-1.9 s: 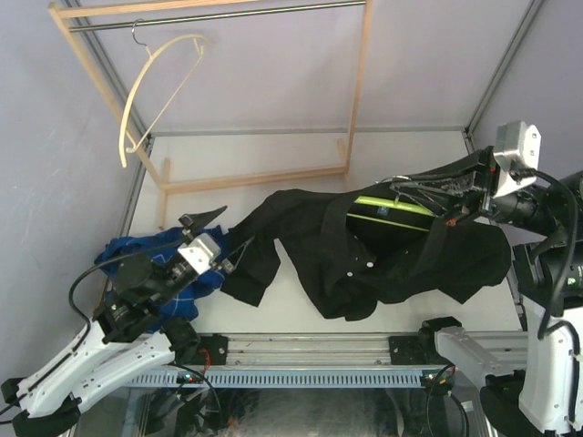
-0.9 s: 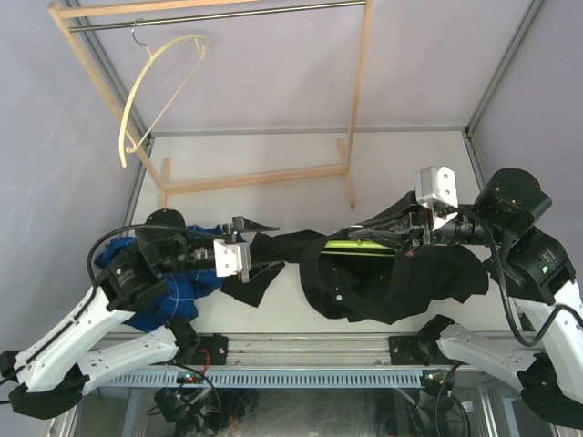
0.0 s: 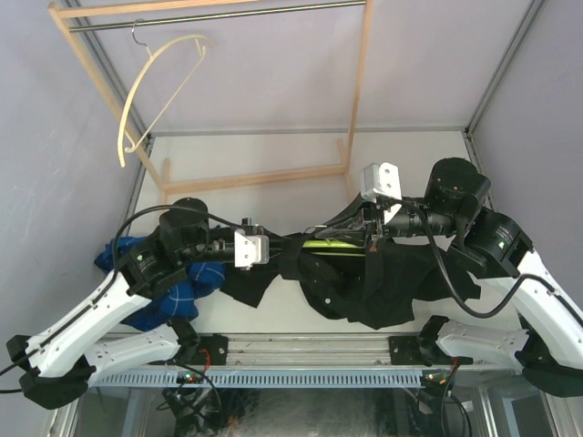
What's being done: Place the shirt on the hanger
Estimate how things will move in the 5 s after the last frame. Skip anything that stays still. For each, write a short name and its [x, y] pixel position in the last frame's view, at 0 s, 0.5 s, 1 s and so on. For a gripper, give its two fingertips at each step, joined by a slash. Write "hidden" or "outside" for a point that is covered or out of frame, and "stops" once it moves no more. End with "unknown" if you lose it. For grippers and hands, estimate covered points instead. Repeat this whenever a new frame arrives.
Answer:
black shirt: [360, 273] [344, 276] [335, 278] [334, 283] [330, 284] [328, 271] [331, 211] [332, 183] [324, 189] [312, 160] [306, 145]
green hanger: [331, 245] [312, 251] [294, 265] [295, 270] [296, 268] [308, 239] [330, 159] [332, 122] [313, 134] [316, 87] [308, 67]
robot's left gripper: [295, 244]/[295, 248] [269, 247]/[269, 251] [258, 262]/[258, 266] [258, 267]/[259, 271] [257, 265]/[258, 270] [247, 222]/[260, 258] [209, 193]/[239, 225] [207, 188]/[240, 213] [210, 194]/[244, 207] [210, 210]/[244, 219] [210, 224]/[244, 230]
robot's right gripper: [316, 232]/[316, 231] [355, 256]/[360, 226] [350, 271]/[355, 242] [334, 283]/[334, 257] [336, 284]/[336, 277] [353, 261]/[354, 257] [385, 165]/[387, 161] [379, 157]/[381, 153] [346, 171]/[348, 169] [343, 119]/[346, 118] [329, 95]/[331, 94]

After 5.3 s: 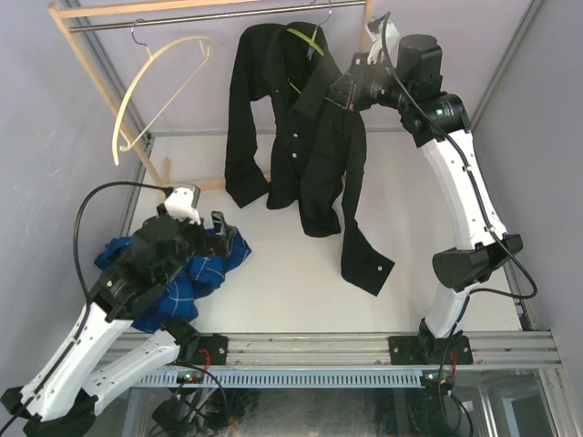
robot's left gripper: [200, 222]/[235, 227] [186, 225]/[222, 226] [175, 229]/[212, 228] [179, 228]/[216, 226] [182, 224]/[218, 222] [179, 224]/[216, 221] [180, 224]/[216, 221] [175, 224]/[212, 220] [178, 224]/[214, 221] [195, 227]/[230, 226] [193, 232]/[226, 229]
robot's right gripper: [327, 92]/[329, 92] [328, 89]/[330, 89] [328, 106]/[349, 101] [372, 165]/[406, 158] [345, 248]/[373, 247] [337, 260]/[356, 262] [335, 255]/[336, 255] [292, 173]/[294, 173] [299, 225]/[325, 221] [325, 247]/[358, 247] [347, 239]/[380, 234]

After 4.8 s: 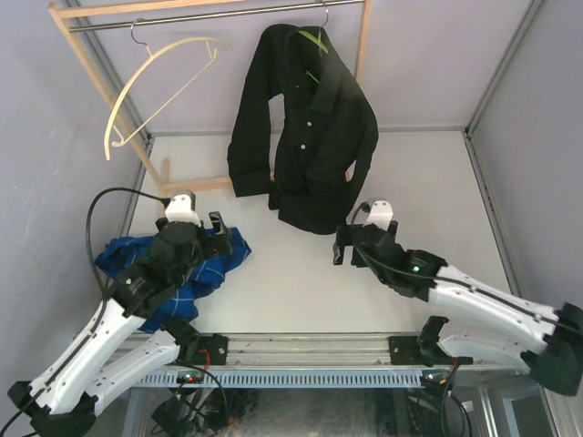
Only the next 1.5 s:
robot's left gripper: [195, 234]/[229, 230] [170, 234]/[205, 227] [153, 240]/[188, 228] unknown
robot's right gripper: [335, 247]/[369, 244] [381, 226]/[415, 223] [389, 239]/[424, 240] unknown

